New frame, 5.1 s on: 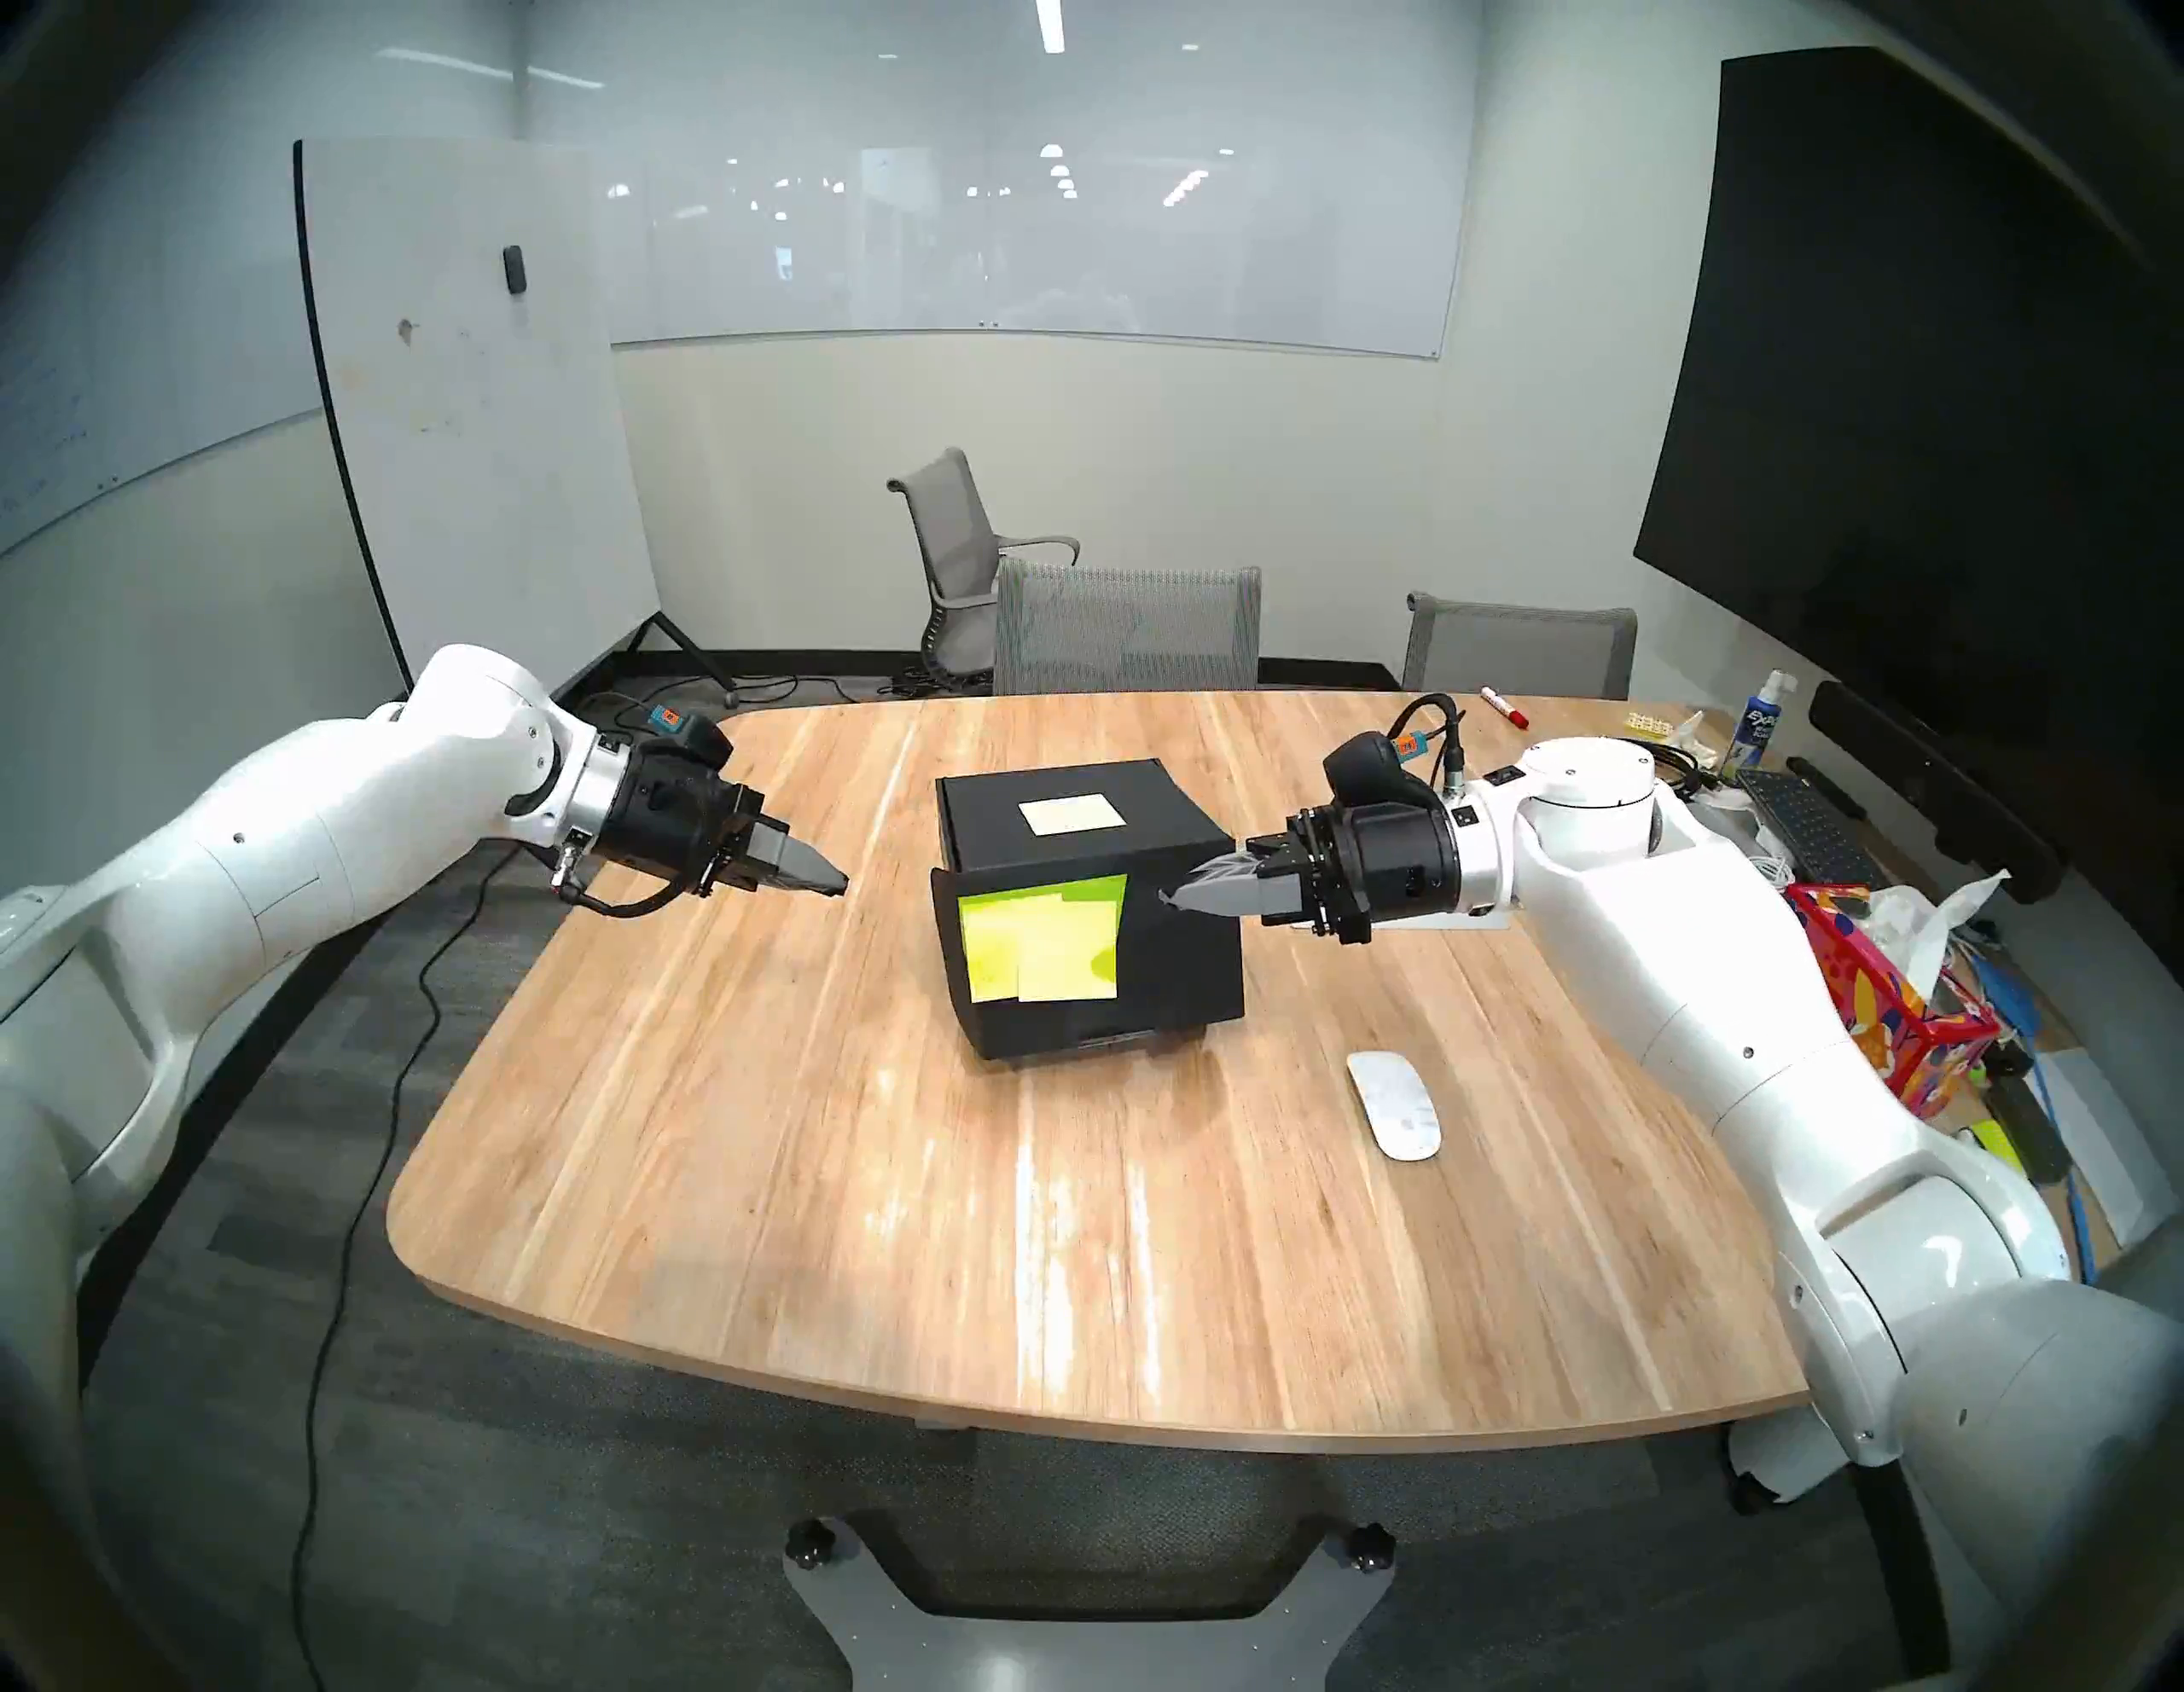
robot's left gripper: (843, 880)/(844, 879) (838, 889)/(840, 888) (834, 904)/(836, 903) (841, 909)/(842, 909) (843, 916)/(845, 915) (847, 917)/(848, 916) (848, 918)/(850, 918) (846, 925)/(847, 924) (850, 945)/(852, 945) (847, 955)/(848, 954) (843, 967)/(845, 967)
robot's right gripper: (1168, 896)/(1168, 898) (1198, 887)/(1198, 889) (1249, 898)/(1247, 899) (1260, 900)/(1259, 900) (1268, 900)/(1267, 900) (1265, 923)/(1264, 924) (1266, 983)/(1244, 990) (1320, 996)/(1262, 1010) (1341, 1035)/(1275, 1044) stops

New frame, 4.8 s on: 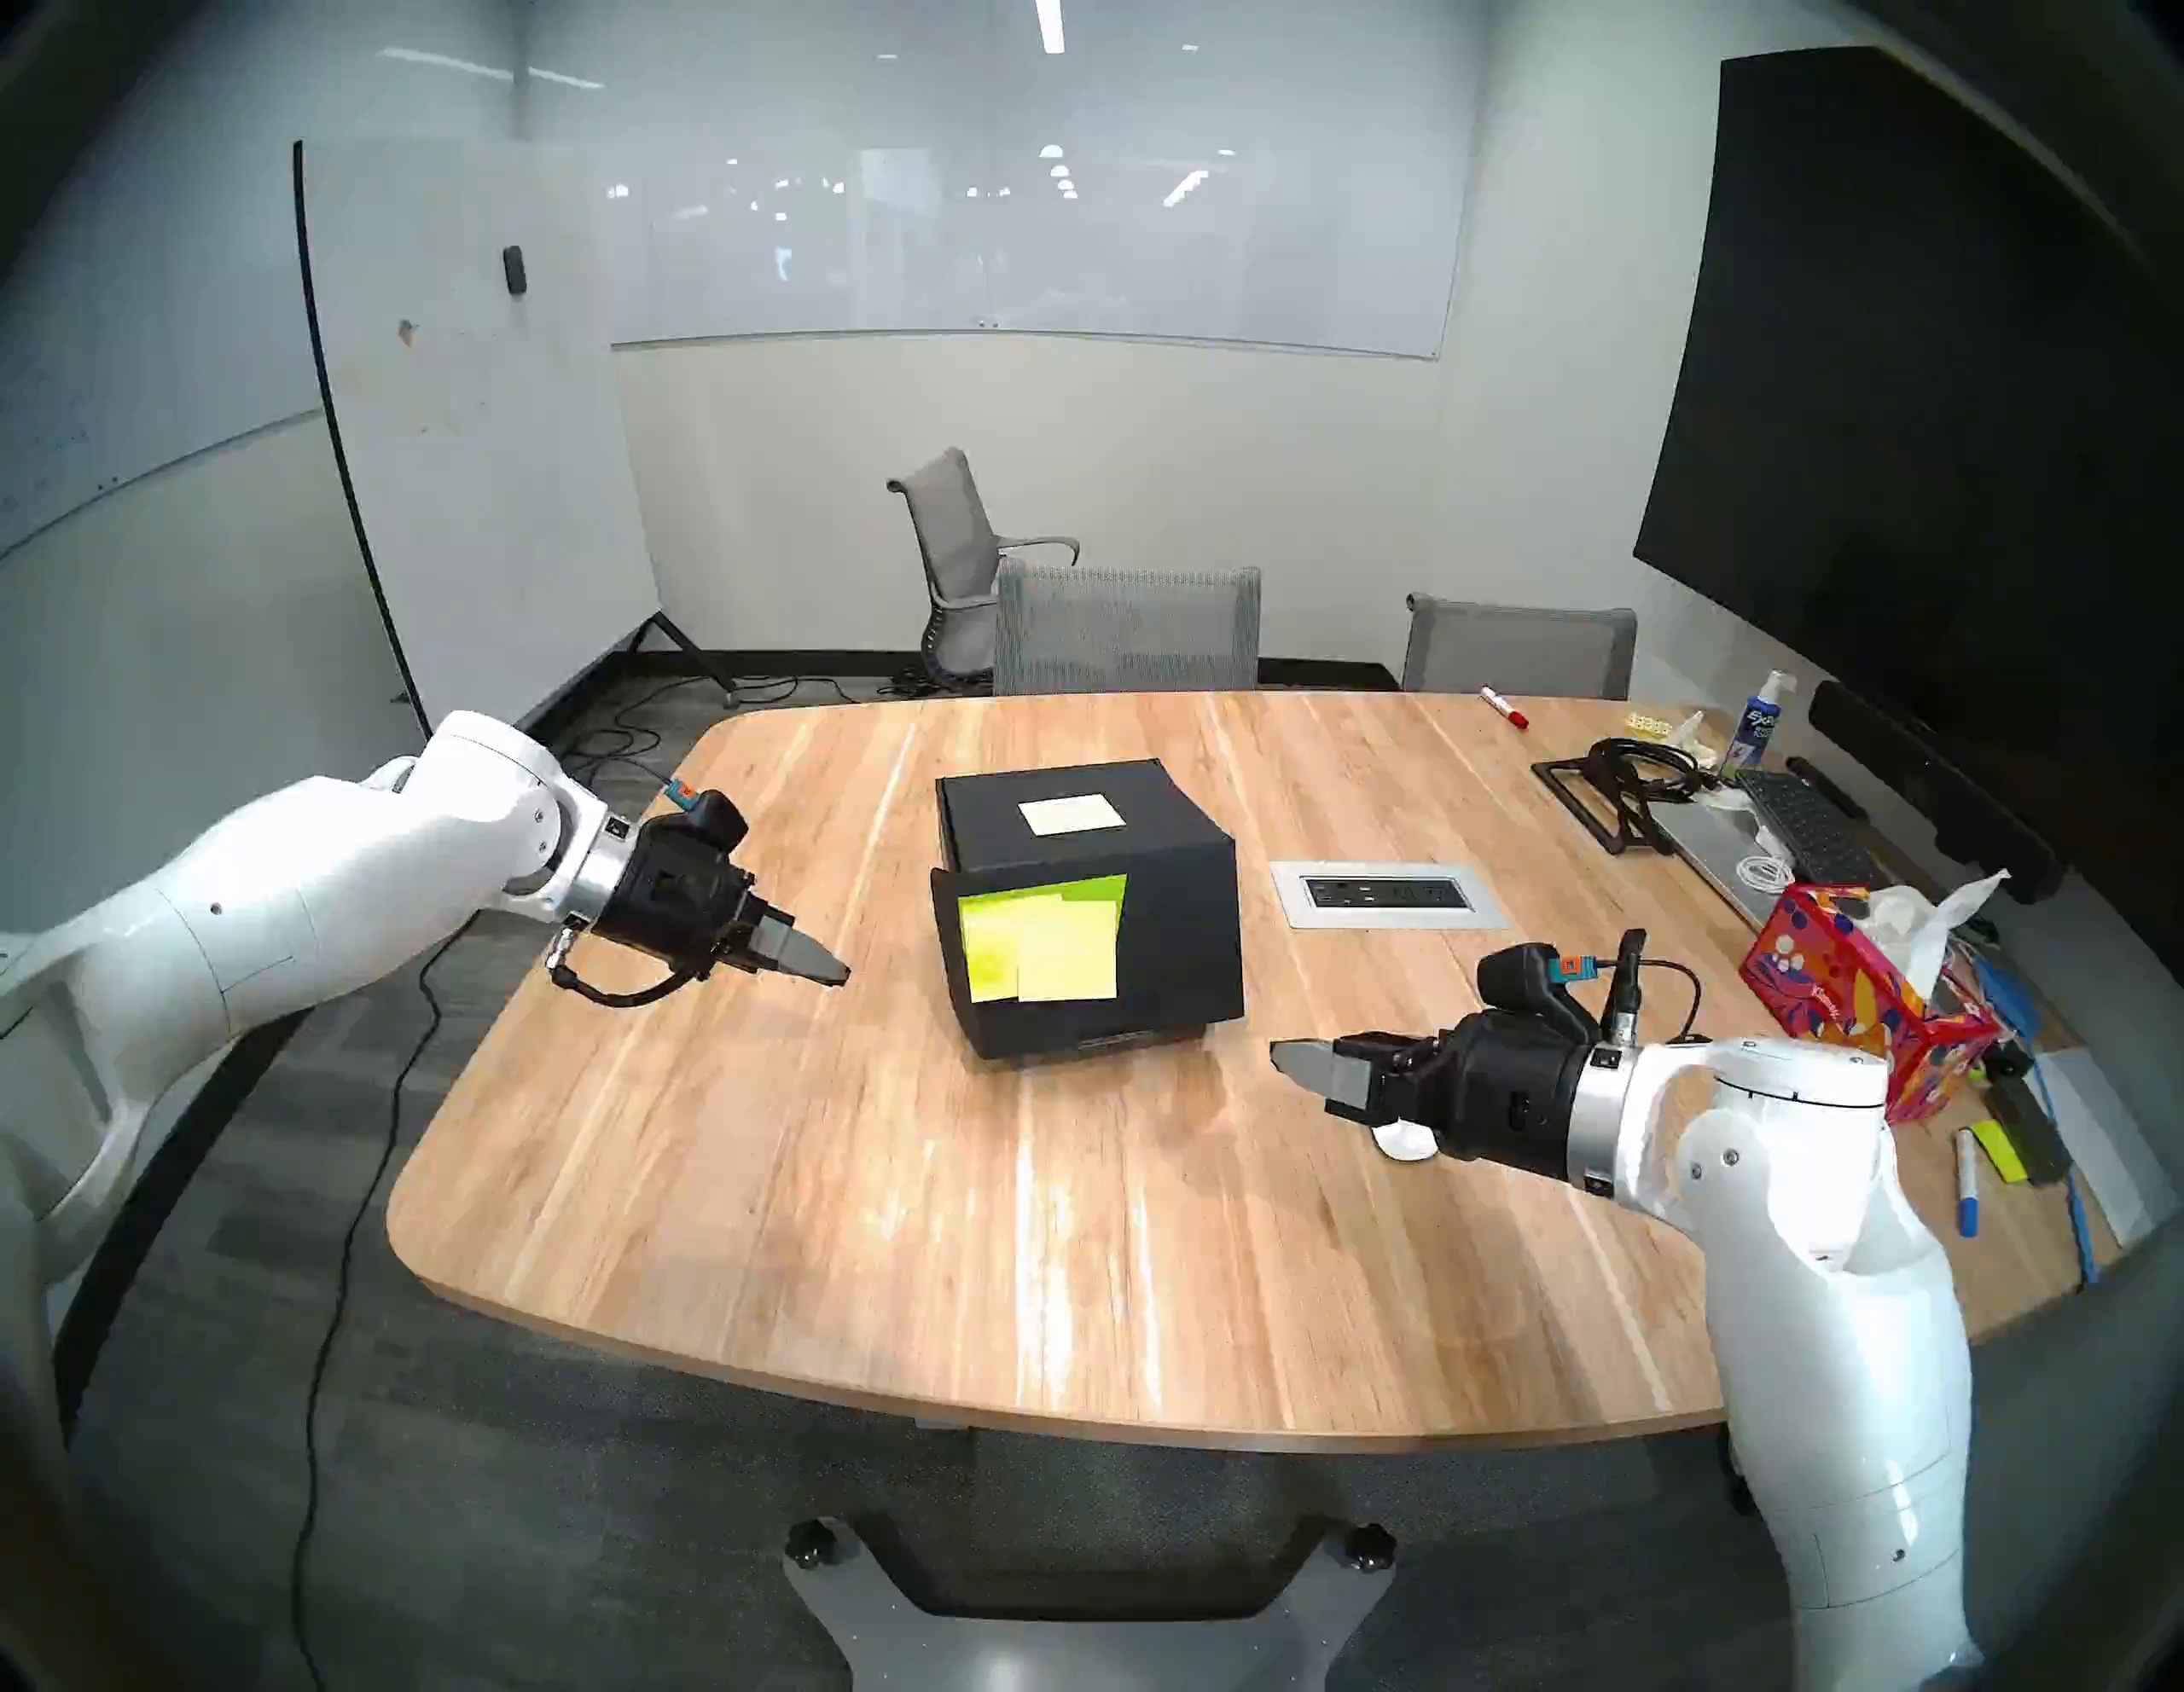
robot's left gripper: (844, 971)/(846, 971) (860, 968)/(861, 968) (879, 973)/(880, 972) (881, 974)/(883, 974) (862, 987)/(909, 977) (873, 998)/(920, 985) (916, 984)/(958, 977) (939, 956)/(981, 953) (946, 931)/(988, 928) (908, 914)/(950, 908) (936, 890)/(978, 882)

